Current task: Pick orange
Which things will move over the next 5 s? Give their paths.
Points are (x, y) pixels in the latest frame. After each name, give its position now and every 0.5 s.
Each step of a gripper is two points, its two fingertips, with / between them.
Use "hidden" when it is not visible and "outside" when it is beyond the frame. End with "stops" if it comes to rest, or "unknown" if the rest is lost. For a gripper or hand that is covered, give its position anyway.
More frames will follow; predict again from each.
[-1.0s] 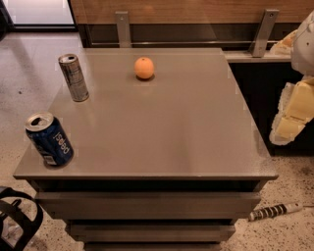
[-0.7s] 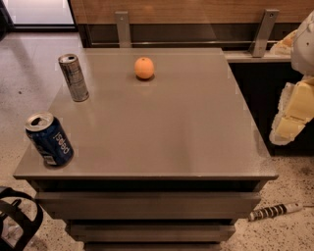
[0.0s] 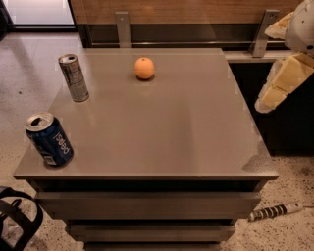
robot gripper: (261, 108)/(266, 32) (236, 92)/(250, 25) (210, 80)/(229, 23) (199, 78)/(217, 25) (189, 77)/(206, 27) (172, 79)/(190, 34) (156, 80)/(174, 41) (152, 78)/(172, 43) (148, 75)/(170, 44) (143, 76)/(164, 46) (138, 76)/(159, 49)

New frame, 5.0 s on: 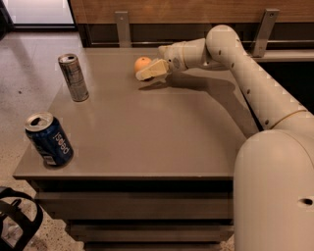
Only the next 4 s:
orange: (144, 68) (144, 68) (144, 68) (144, 68) (144, 68) (143, 66) (143, 64) (143, 59) (144, 49)
robot gripper: (138, 76)/(159, 49) (136, 76)/(154, 52) (133, 76)/(149, 56) (132, 75)/(144, 59) (133, 74)/(140, 61) (133, 72)/(140, 58) (132, 70)/(139, 56) (132, 65)/(140, 51) (132, 56)/(140, 41)

